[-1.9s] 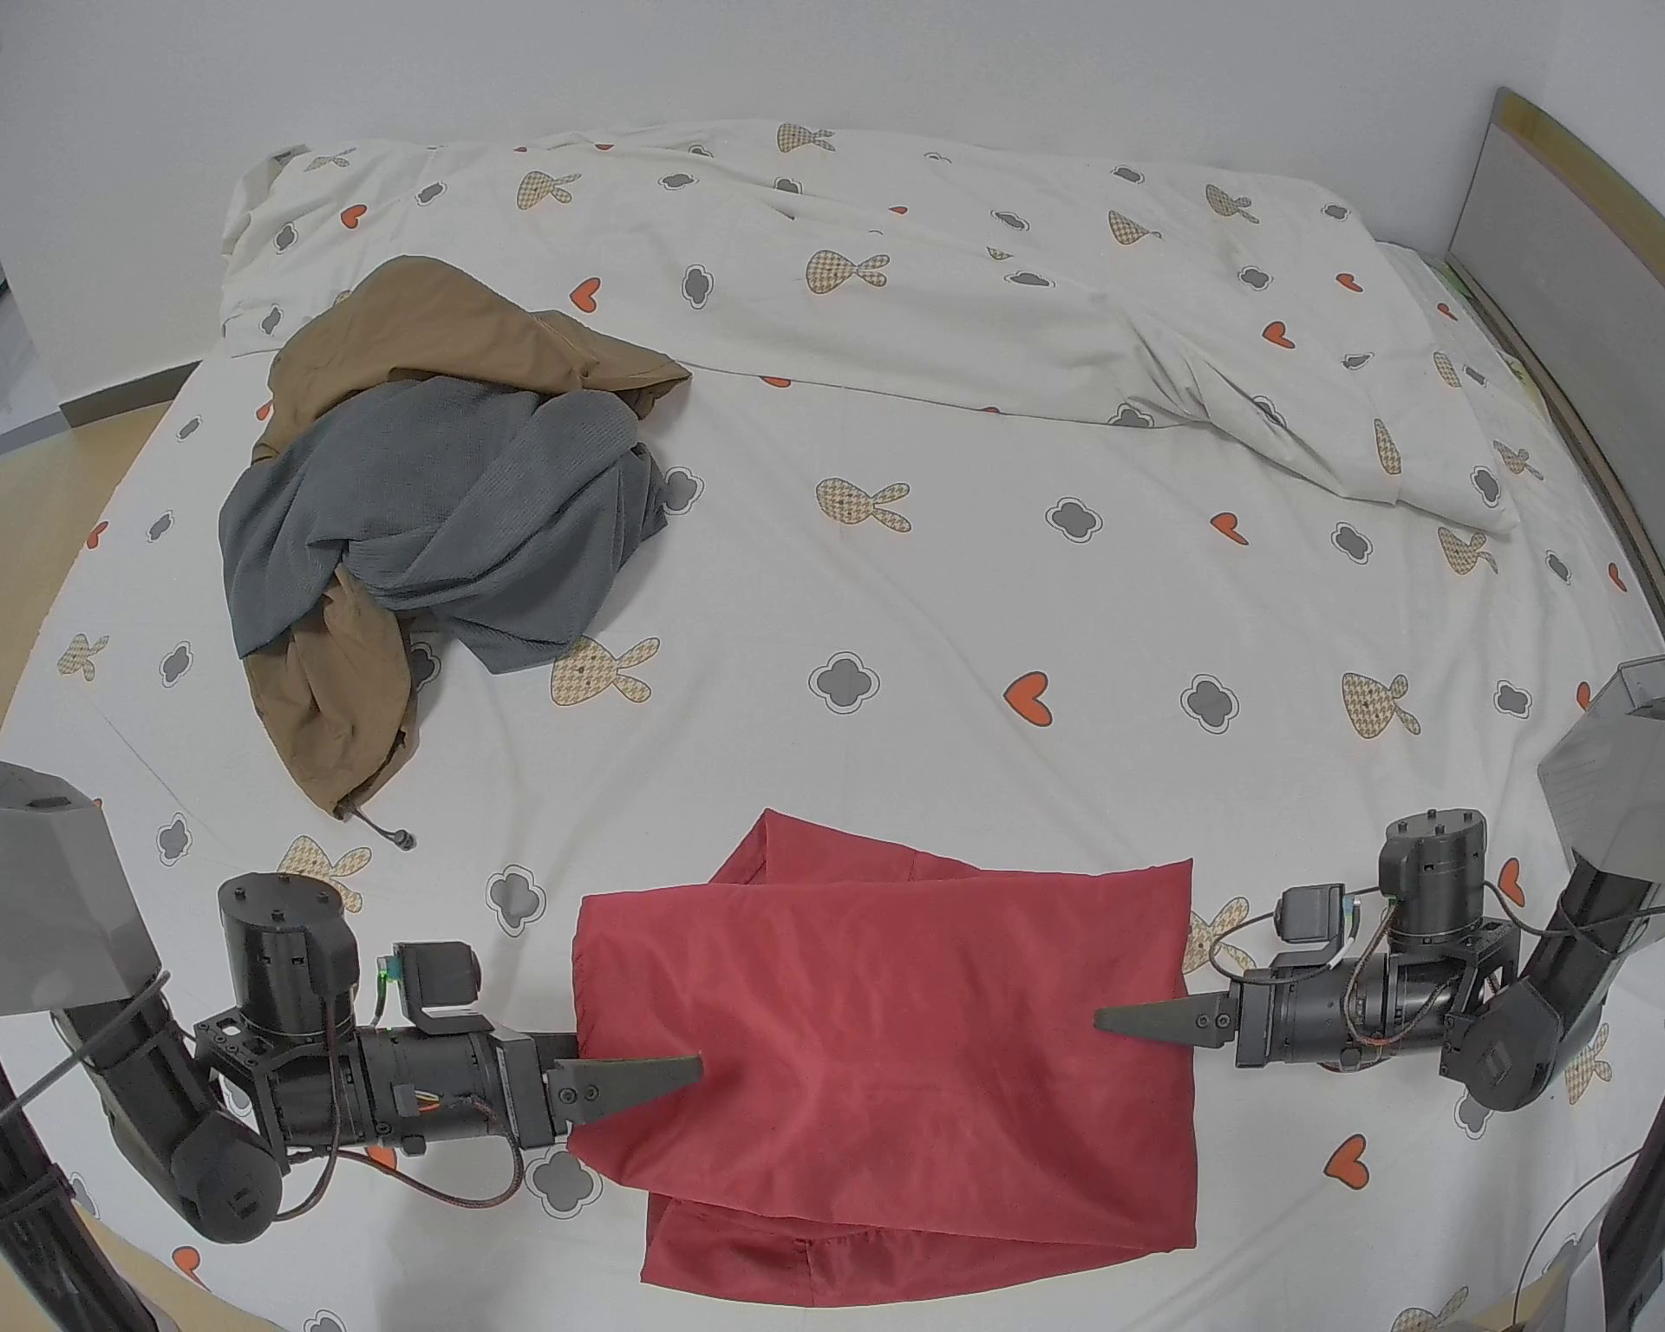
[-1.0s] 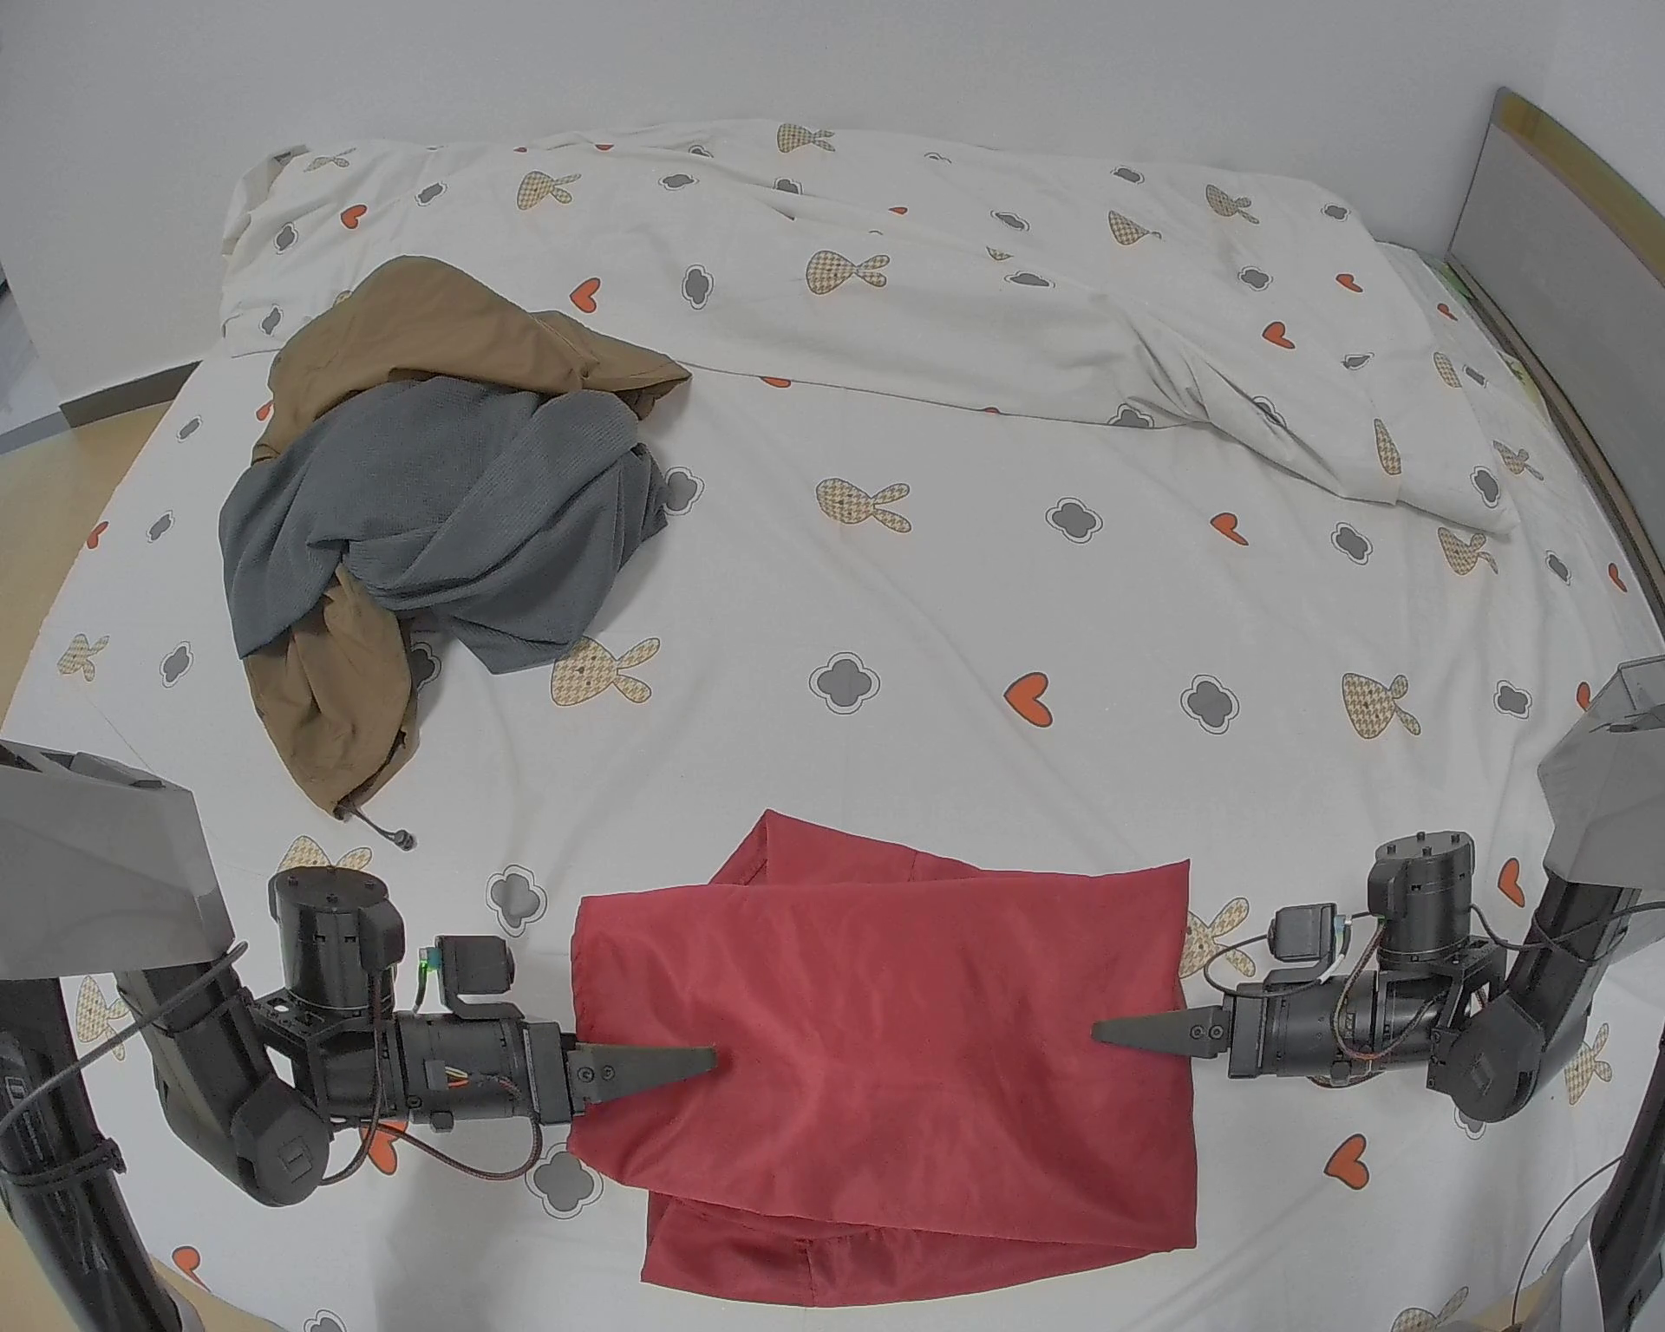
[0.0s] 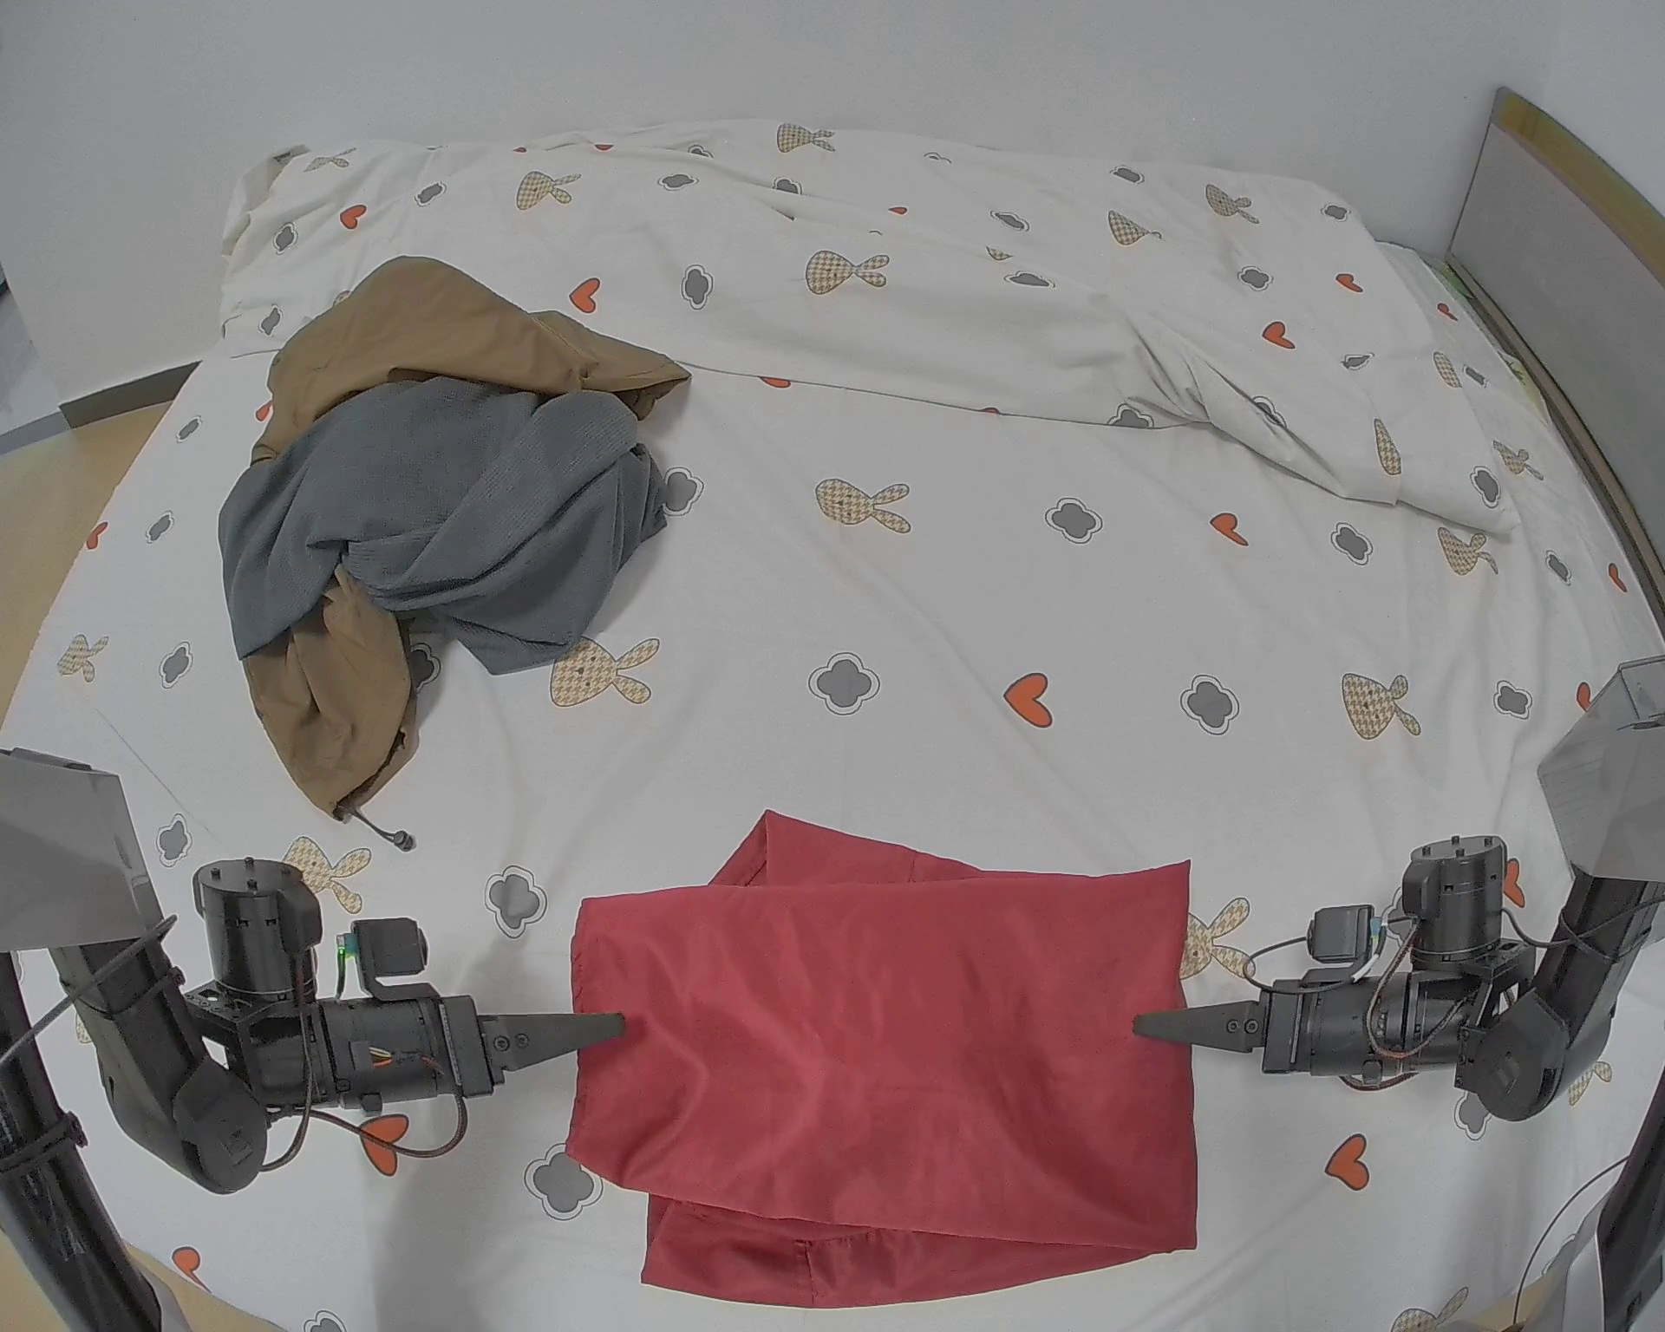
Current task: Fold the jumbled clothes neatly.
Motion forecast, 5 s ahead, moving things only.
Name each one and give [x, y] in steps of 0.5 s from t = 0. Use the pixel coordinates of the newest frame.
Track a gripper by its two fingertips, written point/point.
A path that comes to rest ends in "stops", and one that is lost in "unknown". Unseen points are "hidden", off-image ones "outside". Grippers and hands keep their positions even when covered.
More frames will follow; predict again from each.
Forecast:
robot's left gripper: [566, 1014]/[623, 1016] [593, 1045]/[653, 1056] [674, 1066]/[736, 1085] [706, 1068]/[769, 1090] [763, 1063]/[828, 1088] [764, 1068]/[829, 1093] [766, 1066]/[831, 1090] [772, 1059]/[837, 1082] [791, 1059]/[857, 1081] [821, 1078]/[832, 1081] [828, 1079]/[840, 1084]
robot's right gripper: [1137, 1029]/[1185, 1032] [1134, 1031]/[1182, 1034] [1111, 1042]/[1161, 1040] [1034, 1062]/[1087, 1058] [979, 1090]/[1034, 1082] [996, 1085]/[1049, 1083] [972, 1081]/[1024, 1074] [922, 1097]/[978, 1084] [894, 1100]/[953, 1085] [908, 1101]/[919, 1098] [917, 1103]/[926, 1101]

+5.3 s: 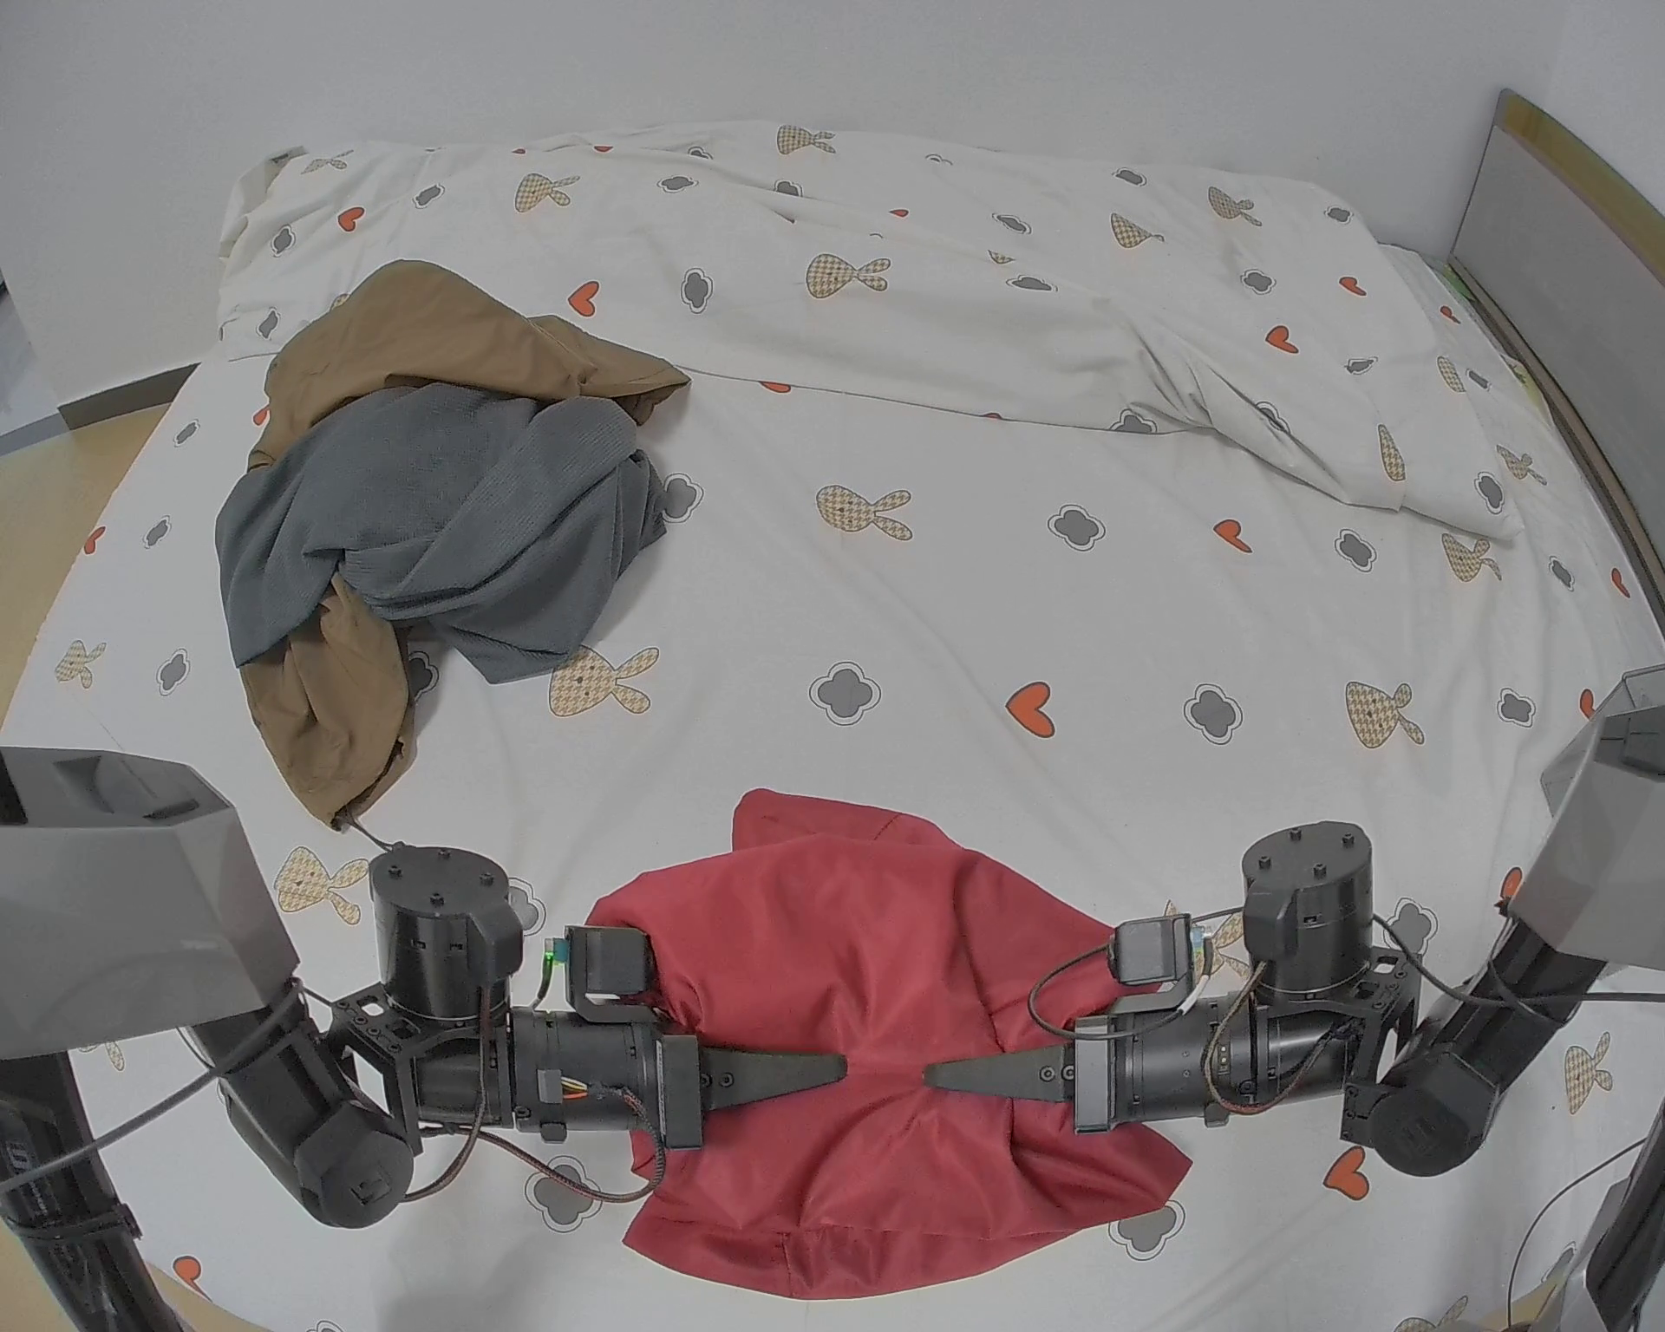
red garment: [879, 1056] [879, 1025] [877, 987] [881, 991] [878, 996] [879, 996] [888, 1001] [900, 1002] [926, 1007] [935, 1008] [948, 1005]
clear plastic storage bin: [1631, 848] [1631, 848] [1631, 848] [1631, 848] [1627, 850] [1597, 857] [1546, 864] [1491, 872] [1426, 882] stops
robot's left gripper: [823, 1055]/[835, 1060] [793, 1039]/[806, 1044] [786, 989]/[799, 994] [791, 999]/[804, 1003] [792, 1001]/[806, 1005] [792, 1001]/[806, 1006] [800, 1013]/[814, 1018] [805, 1014]/[820, 1019] [831, 1021]/[846, 1026] [841, 1029]/[856, 1035] [860, 1033]/[876, 1040]
robot's right gripper: [936, 1060]/[945, 1059] [959, 1008]/[968, 1007] [974, 984]/[982, 983] [970, 995]/[979, 994] [963, 1008]/[972, 1007] [966, 1006]/[975, 1004] [982, 1005]/[992, 1004] [1001, 997]/[1011, 996] [1033, 1004]/[1042, 1003] [1040, 999]/[1049, 998] [1056, 1004]/[1065, 1003]

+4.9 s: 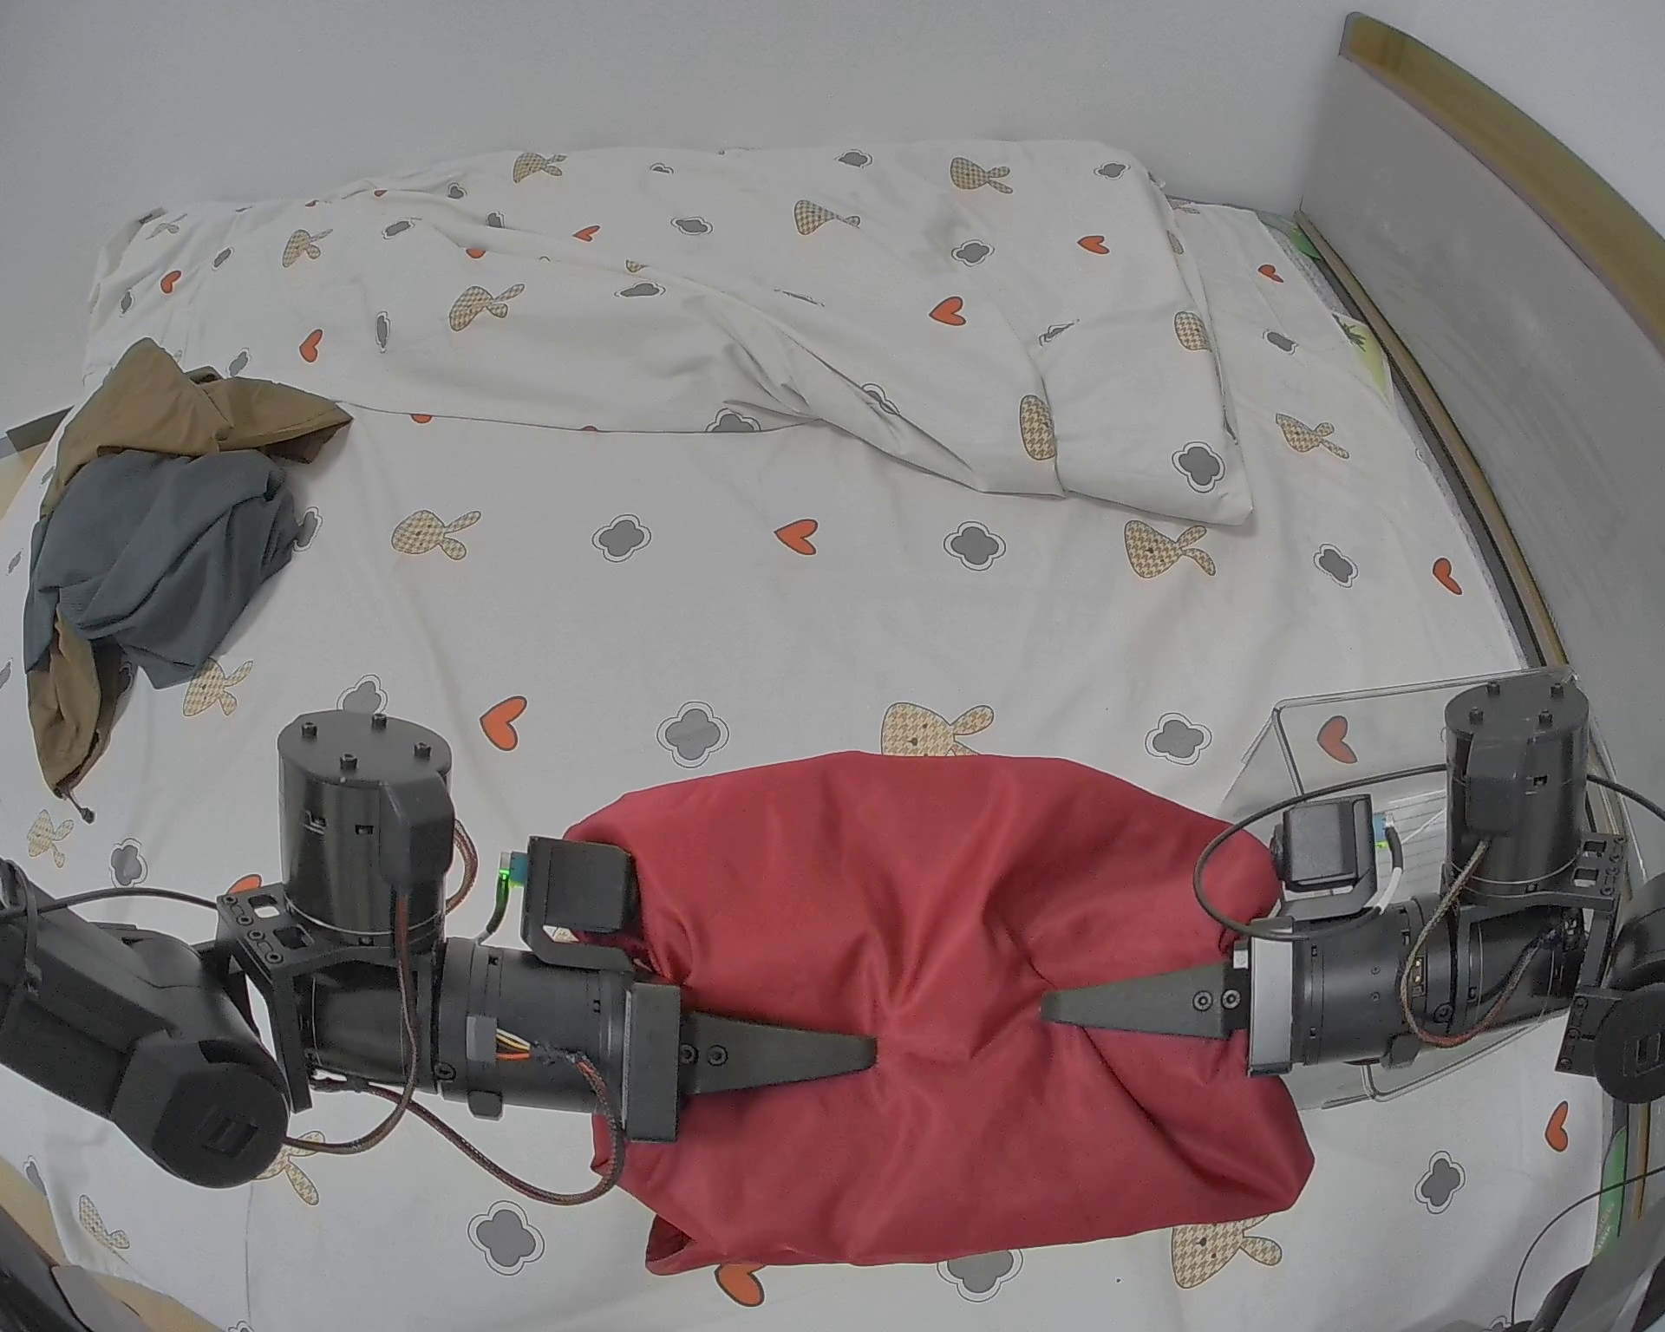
red garment: [942, 1009] [973, 986] [1008, 965] [1031, 955] [1050, 951] [1068, 954] [1074, 962] [1075, 966] [1079, 957] [1092, 928] [1127, 883]
clear plastic storage bin: [1418, 885] [1418, 885] [1418, 885] [1412, 881] [1397, 879] [1385, 868] [1377, 829] [1353, 796] [1301, 796] [1238, 796] [1238, 796]
robot's left gripper: [853, 1034]/[868, 1040] [873, 1013]/[890, 1019] [930, 1001]/[950, 1008] [952, 990]/[973, 996] [960, 985]/[982, 991] [983, 986]/[1006, 992] [983, 994]/[1006, 1000] [980, 998]/[1004, 1005] [982, 997]/[1005, 1004] [1000, 966]/[1024, 971] [1051, 925]/[1076, 929]
robot's right gripper: [1047, 1003]/[1056, 1002] [1123, 935]/[1130, 936] [1169, 906]/[1174, 908] [1191, 907]/[1195, 909] [1225, 888]/[1229, 890] [1266, 877]/[1269, 880] [1267, 878]/[1269, 881] [1266, 878]/[1269, 881] [1278, 851]/[1281, 856] [1294, 813]/[1296, 818] [1323, 773]/[1326, 779]

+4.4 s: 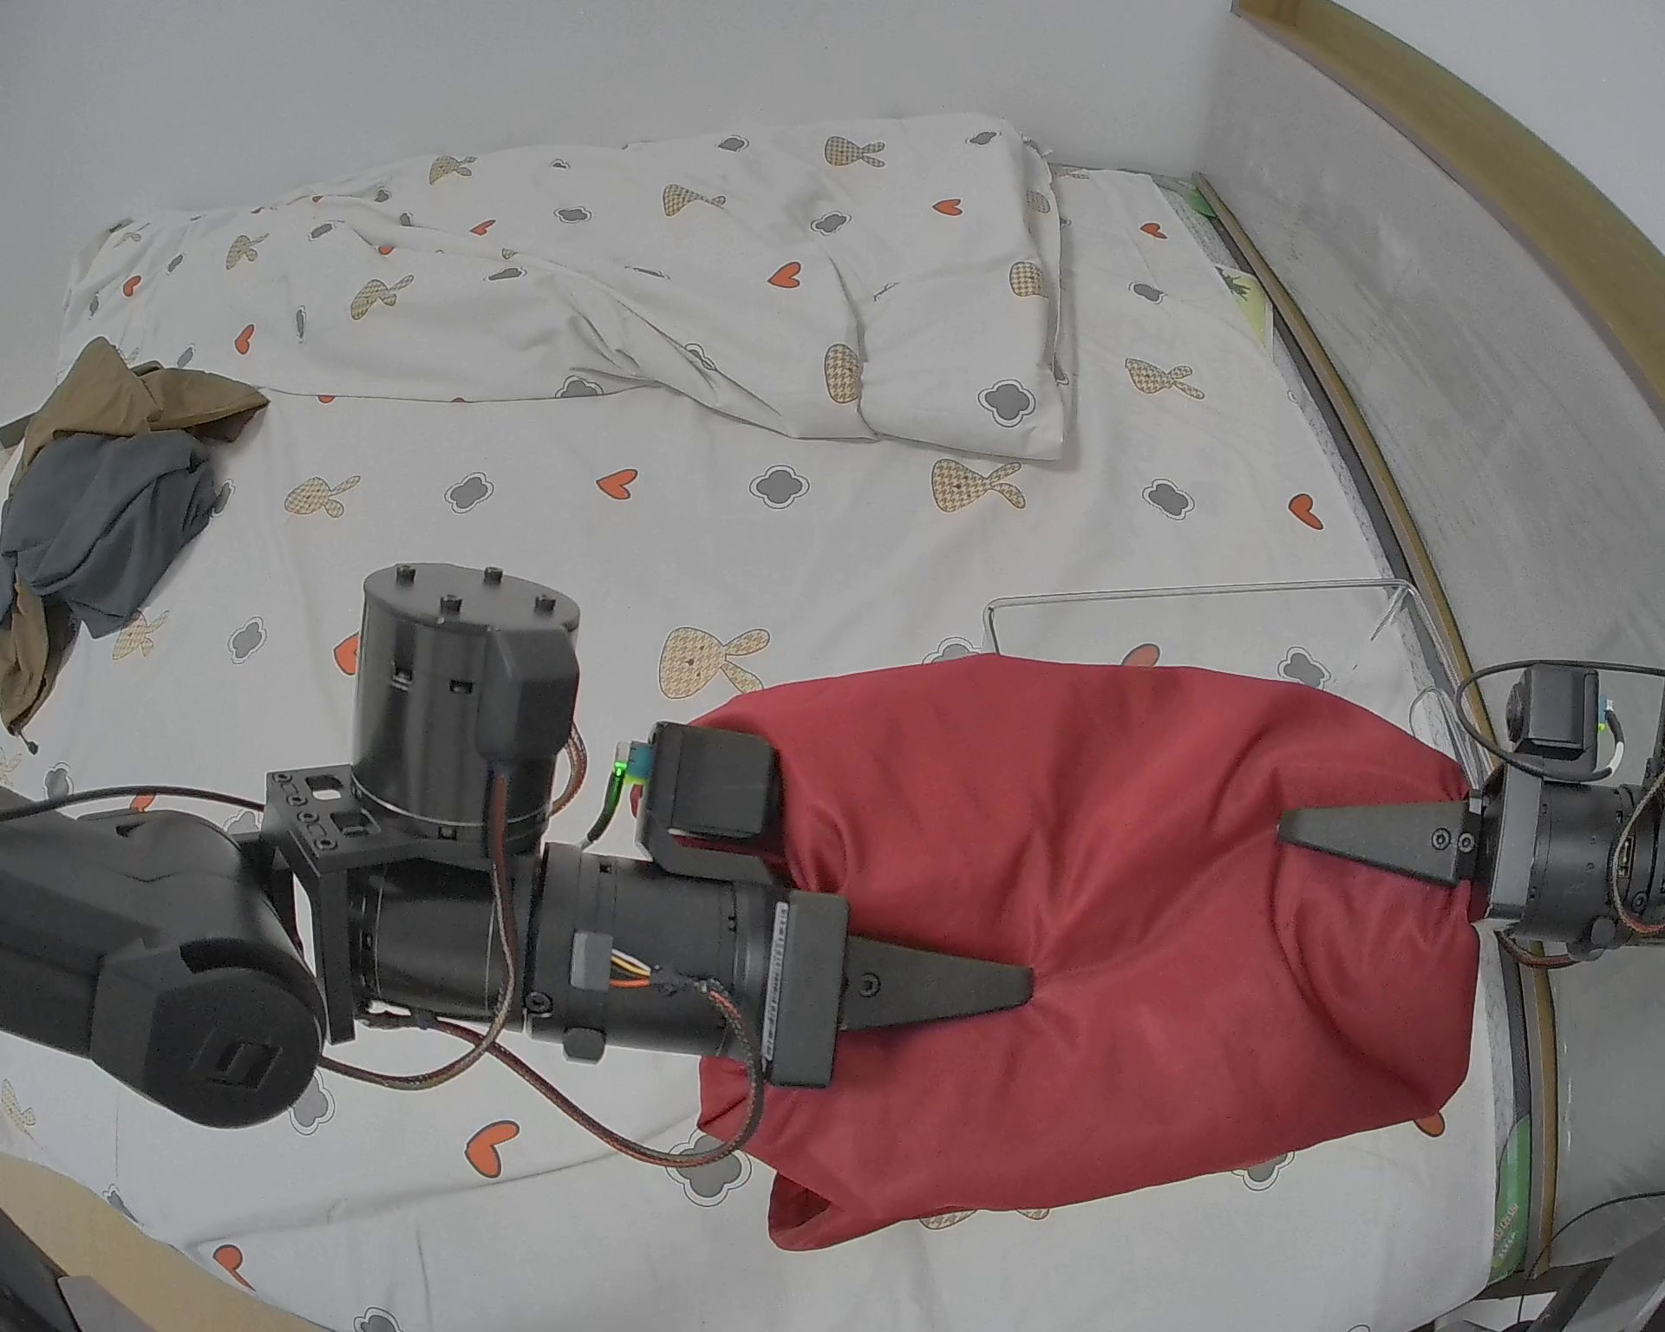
red garment: [1085, 937] [1120, 892] [1155, 848] [1223, 788] [1264, 778] [1275, 756] [1285, 735] [1296, 713] [1296, 752] [1273, 778] [1254, 789]
robot's left gripper: [998, 968]/[1022, 973] [1035, 940]/[1059, 944] [1105, 862]/[1131, 864] [1189, 778]/[1216, 778] [1223, 750]/[1249, 749] [1231, 713]/[1258, 710] [1246, 664]/[1274, 661] [1273, 682]/[1300, 680] [1252, 741]/[1276, 740] [1223, 772]/[1245, 770] [1203, 786]/[1224, 784]
robot's right gripper: [1293, 817]/[1296, 822] [1315, 786]/[1318, 792] [1368, 704]/[1370, 712] [1425, 655]/[1427, 665] [1439, 588]/[1443, 599] [1438, 552]/[1442, 564] [1456, 522]/[1459, 534] [1475, 530]/[1479, 542] [1476, 600]/[1479, 611] [1428, 660]/[1433, 669] [1393, 692]/[1399, 700]

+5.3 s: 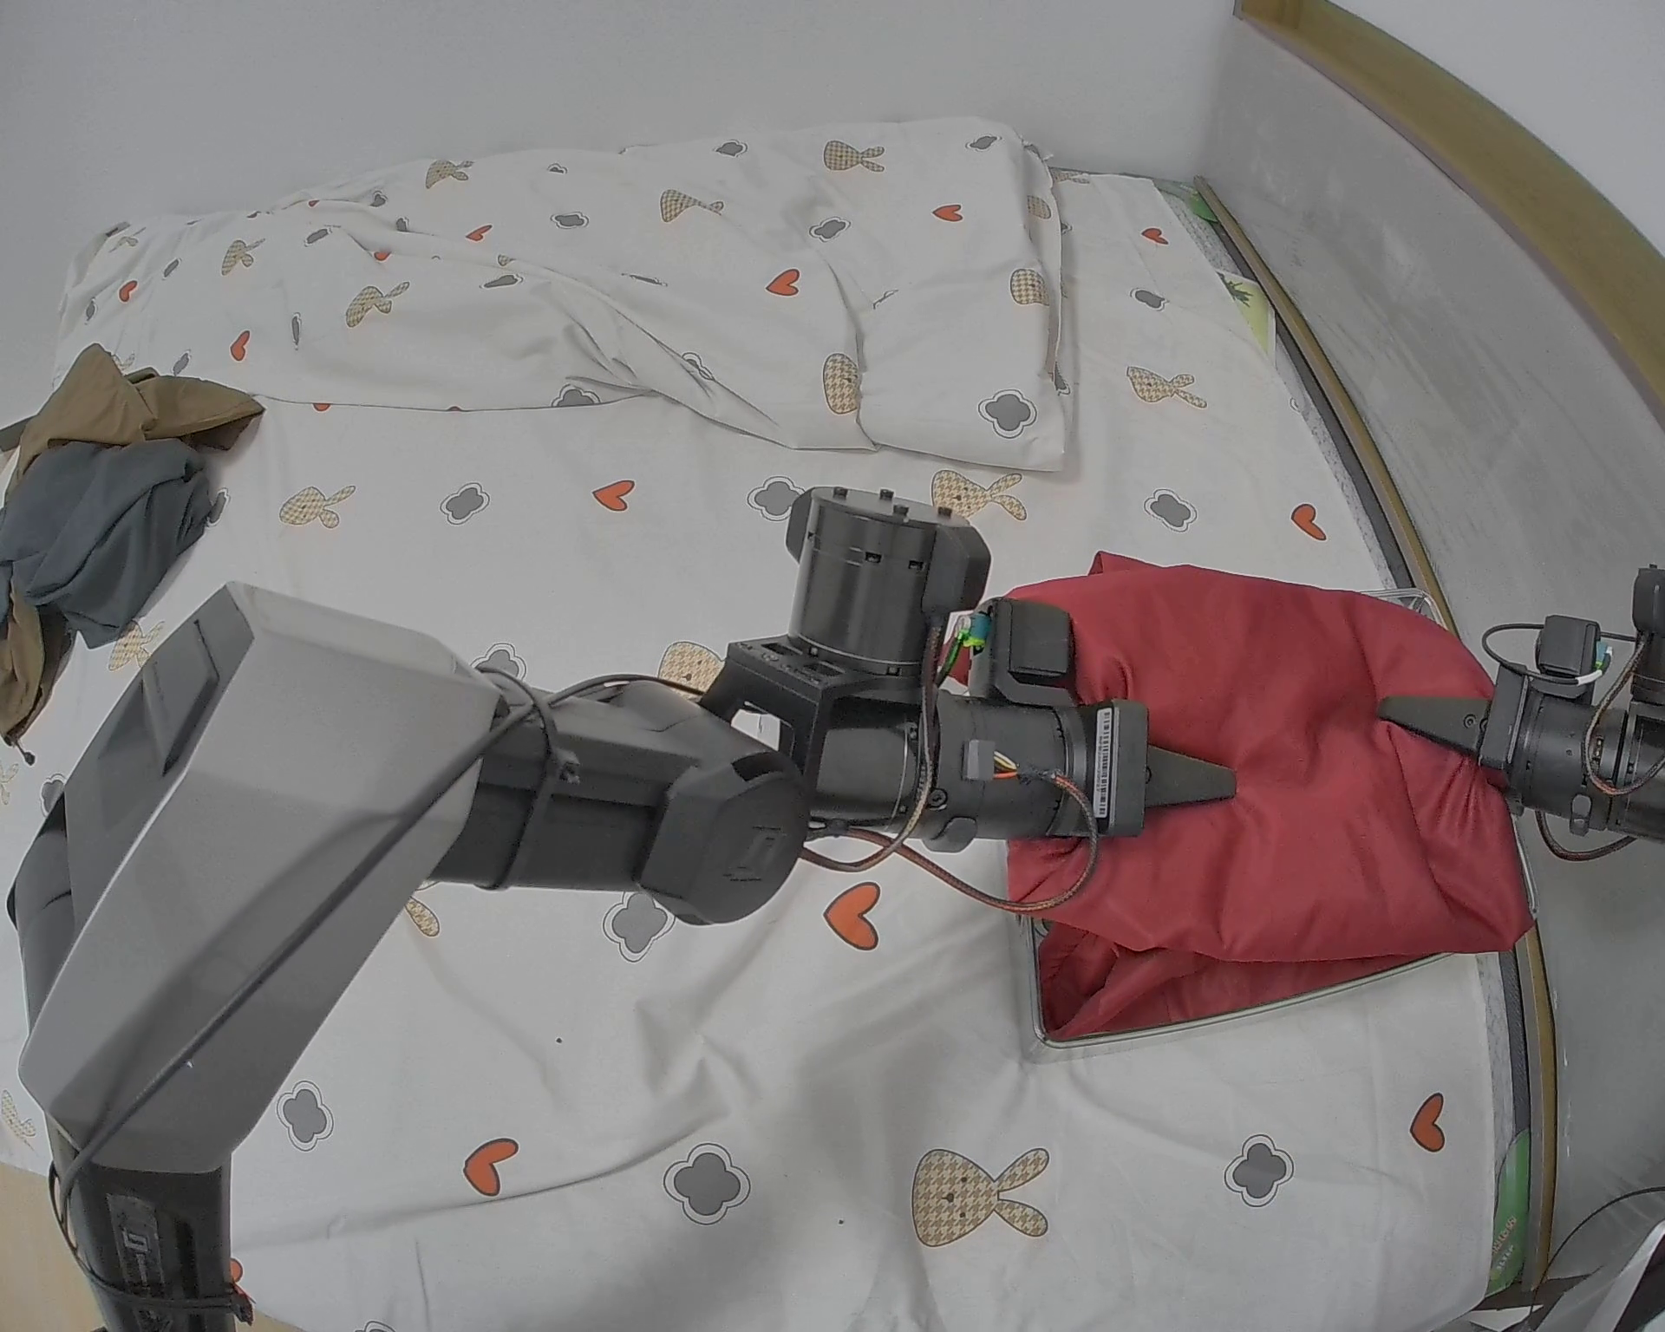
red garment: [1246, 791] [1251, 807] [1244, 827] [1205, 821] [1182, 818] [1176, 823] [1169, 829] [1168, 830] [1168, 830] [1147, 827] [1121, 823]
clear plastic storage bin: [1233, 799] [1233, 801] [1233, 804] [1220, 791] [1212, 789] [1210, 790] [1208, 791] [1207, 791] [1207, 791] [1192, 794] [1172, 798]
robot's left gripper: [1187, 797]/[1208, 796] [1160, 814]/[1237, 809] [1152, 821]/[1274, 815] [1075, 763]/[1218, 792] [1083, 718]/[1232, 754] [1053, 643]/[1214, 686] [1029, 532]/[1210, 567] [1124, 557]/[1322, 568] [1157, 779]/[1319, 795] [1062, 733]/[1202, 743] [1041, 747]/[1183, 771]
robot's right gripper: [1385, 707]/[1391, 715] [1382, 707]/[1393, 721] [1363, 680]/[1407, 735] [1373, 668]/[1416, 723] [1381, 667]/[1423, 721] [1380, 672]/[1422, 726] [1379, 674]/[1421, 728] [1360, 681]/[1402, 734] [1393, 663]/[1432, 717] [1431, 668]/[1463, 719] [1459, 690]/[1485, 735]

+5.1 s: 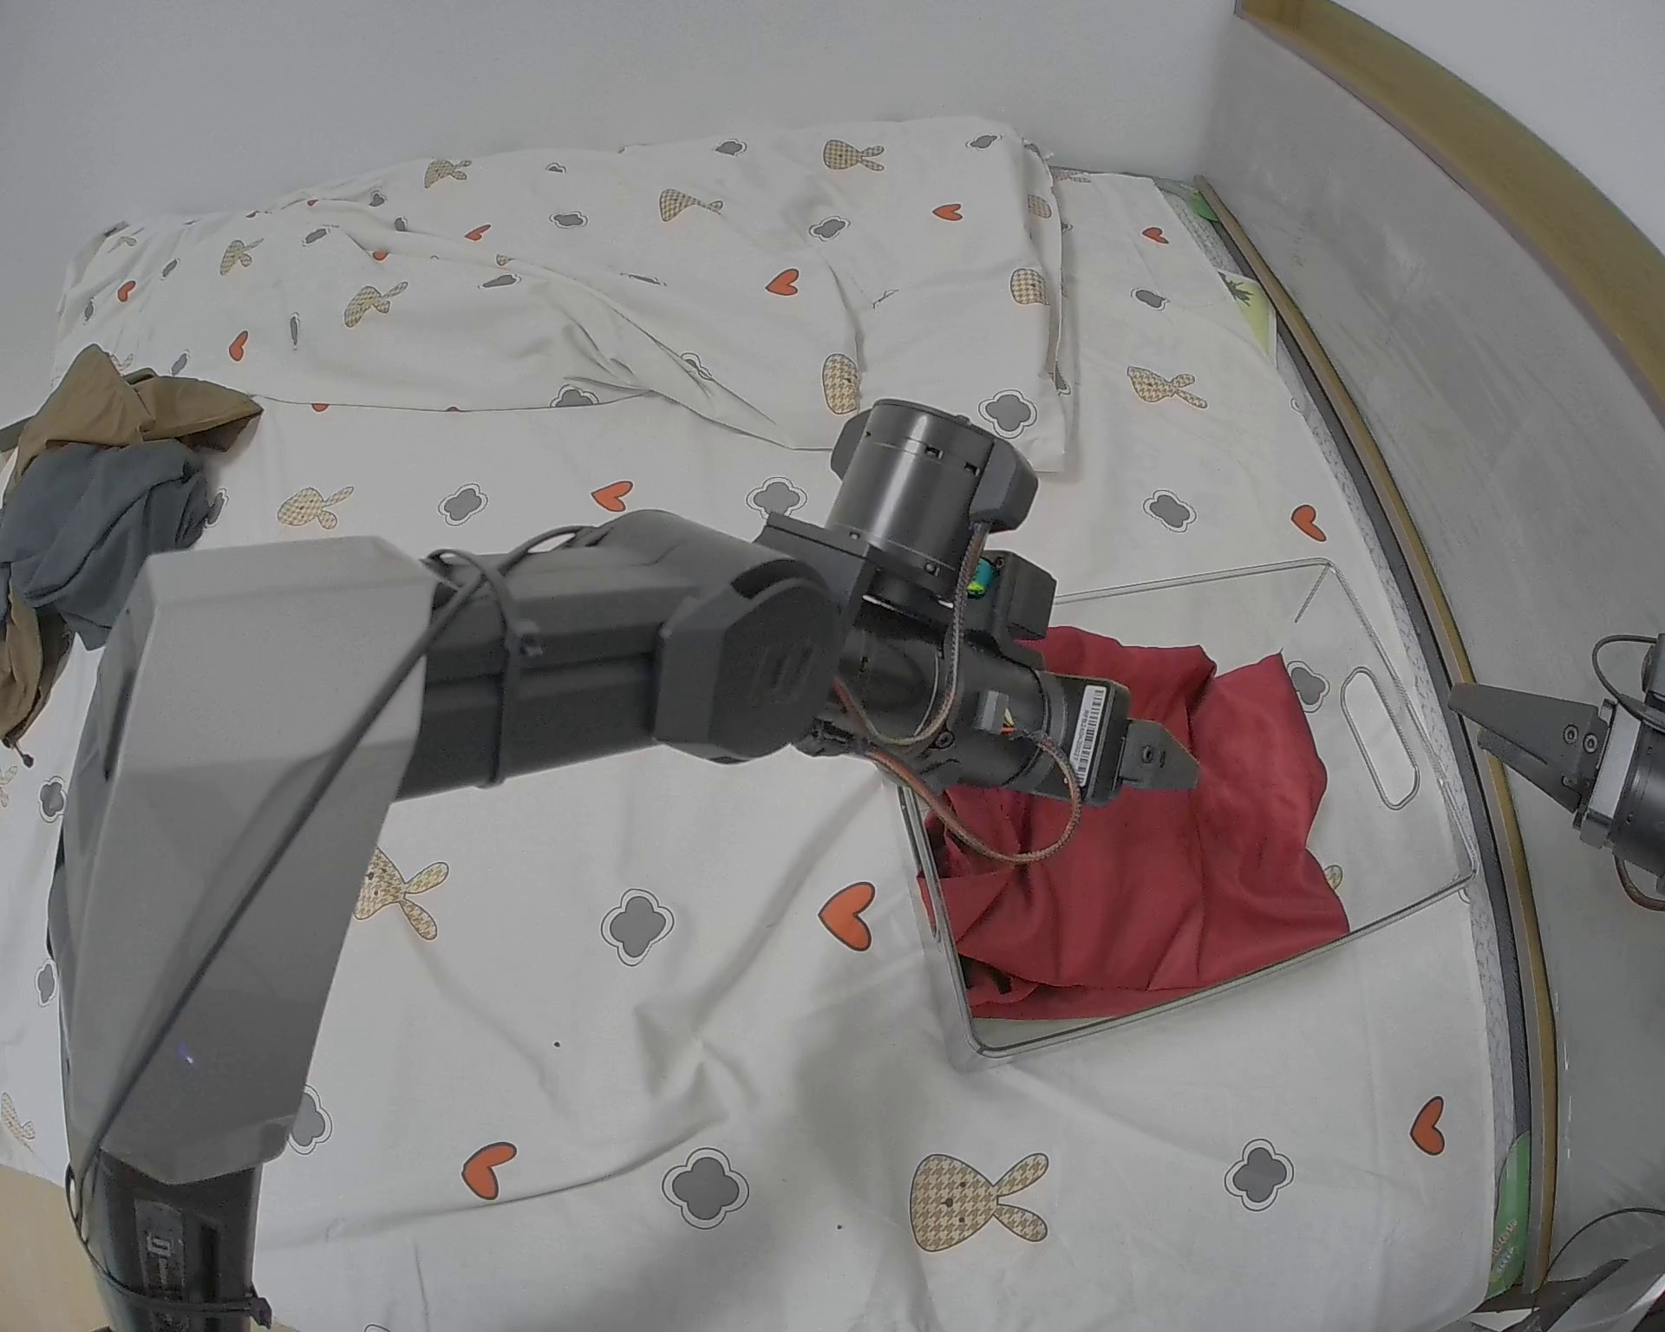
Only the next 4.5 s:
robot's left gripper: [1045, 740]/[1191, 764] [1046, 559]/[1225, 558] [598, 621]/[754, 635] [142, 897]/[256, 952] [118, 1073]/[232, 1149] [121, 1126]/[241, 1205] [90, 1123]/[211, 1204] [82, 1119]/[201, 1190] stops
robot's right gripper: [1460, 692]/[1485, 737] [1459, 704]/[1485, 747] [1495, 821]/[1521, 816] [1494, 1147]/[1551, 1049] [1483, 1235]/[1558, 1109] [1489, 1260]/[1567, 1116] [1569, 1116]/[1651, 1051] stops

